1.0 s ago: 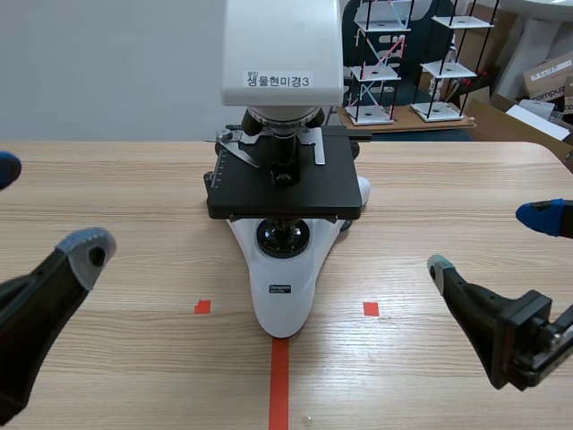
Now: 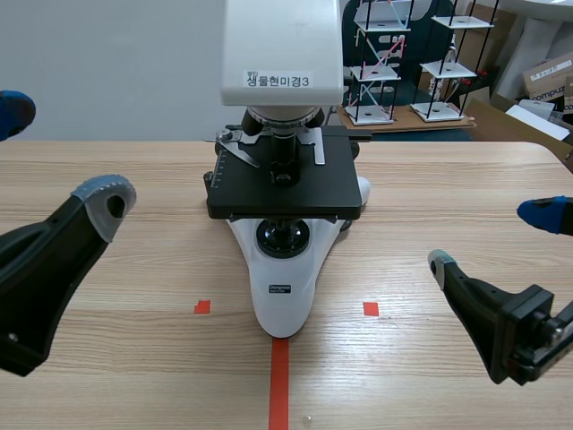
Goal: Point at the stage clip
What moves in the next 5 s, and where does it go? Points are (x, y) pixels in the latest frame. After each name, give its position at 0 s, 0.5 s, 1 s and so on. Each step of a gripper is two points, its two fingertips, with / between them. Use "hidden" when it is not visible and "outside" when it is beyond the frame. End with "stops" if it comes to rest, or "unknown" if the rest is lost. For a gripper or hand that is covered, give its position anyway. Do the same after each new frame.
robot's left gripper: (39, 109)/(123, 176) (39, 109)/(123, 176) (65, 135)/(102, 164) (86, 203)/(86, 203) (102, 153)/(102, 153) (147, 128)/(147, 128) (158, 133)/(158, 133) stops

